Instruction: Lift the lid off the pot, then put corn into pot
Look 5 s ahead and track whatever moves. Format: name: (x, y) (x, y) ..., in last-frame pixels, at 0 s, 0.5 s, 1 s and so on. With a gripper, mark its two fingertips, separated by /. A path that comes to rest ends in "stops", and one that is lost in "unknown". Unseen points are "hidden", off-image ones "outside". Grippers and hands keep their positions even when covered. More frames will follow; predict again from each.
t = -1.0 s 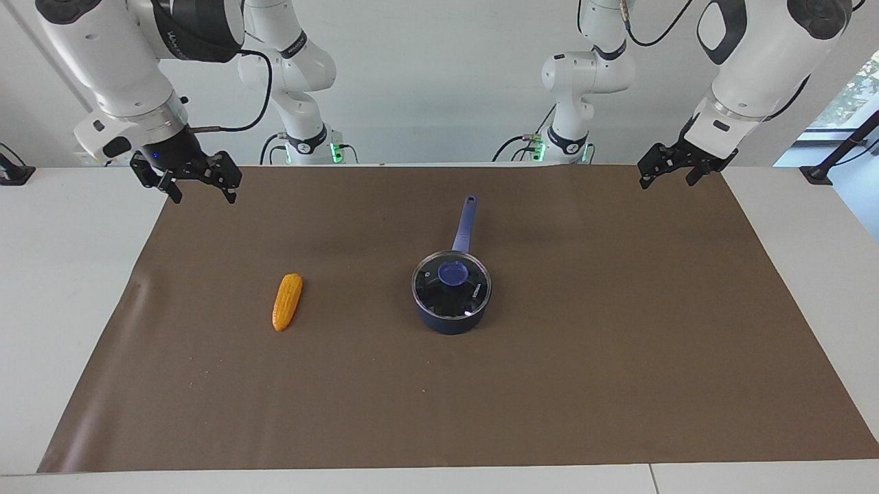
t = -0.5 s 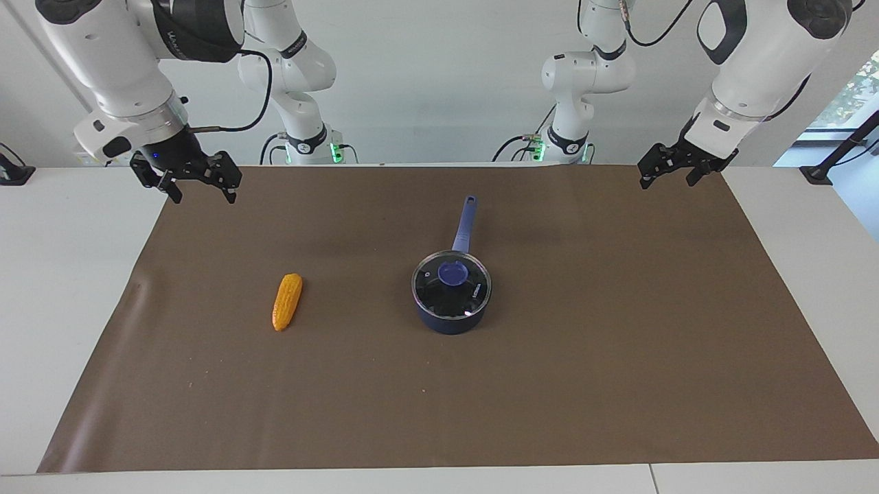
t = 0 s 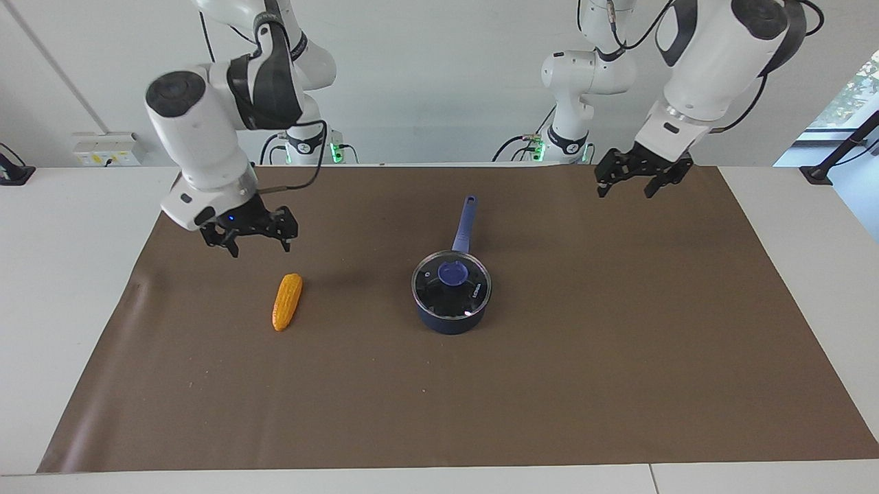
yellow corn cob: (287, 302) (287, 302) (287, 302) (288, 302) (291, 303) (291, 303) (292, 301) (310, 292) (341, 286) (400, 280) (443, 288)
glass lid with blue knob: (452, 284) (452, 284) (452, 284) (452, 284) (452, 284) (452, 284) (452, 284) (451, 284) (474, 269) (590, 267) (647, 284)
robot's left gripper: (591, 196)/(634, 197) (468, 259)/(511, 259) (438, 270)/(480, 272) (433, 275)/(475, 278) (434, 276)/(475, 279) (434, 276)/(470, 279) (437, 278)/(466, 279) (437, 278)/(466, 279) (452, 257)/(483, 257) (620, 263)/(650, 261) (655, 283)/(681, 283)
robot's right gripper: (244, 261)/(290, 256) (263, 291)/(303, 287) (271, 290)/(303, 287) (275, 295)/(304, 292) (283, 295)/(299, 293) (284, 294)/(300, 293) (285, 293)/(301, 291) (298, 279)/(316, 277) (327, 277)/(344, 274) (409, 261)/(426, 260) (441, 277)/(457, 277)

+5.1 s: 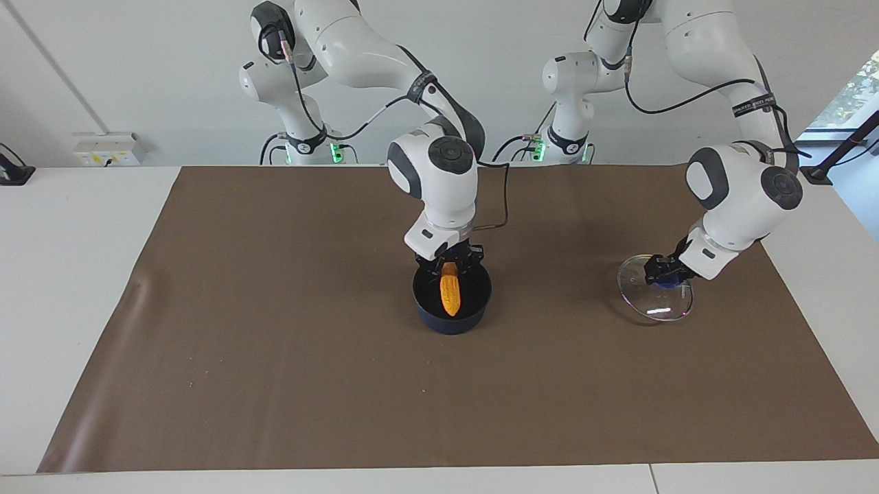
robot's left gripper: (651, 283)/(677, 282) (652, 281)/(677, 280) (653, 282)/(677, 281) (652, 284)/(677, 284) (648, 284)/(682, 285) (632, 267)/(673, 267) (640, 212)/(684, 212) (635, 194)/(677, 195) (652, 181)/(697, 181) stops
robot's right gripper: (440, 279)/(457, 279) (442, 288)/(458, 287) (442, 293)/(458, 292) (440, 295)/(457, 294) (427, 285)/(466, 284) (328, 262)/(377, 261) (223, 219)/(277, 219) (205, 203)/(257, 199) (189, 200)/(240, 197) (181, 198)/(231, 196) (175, 197)/(225, 196)

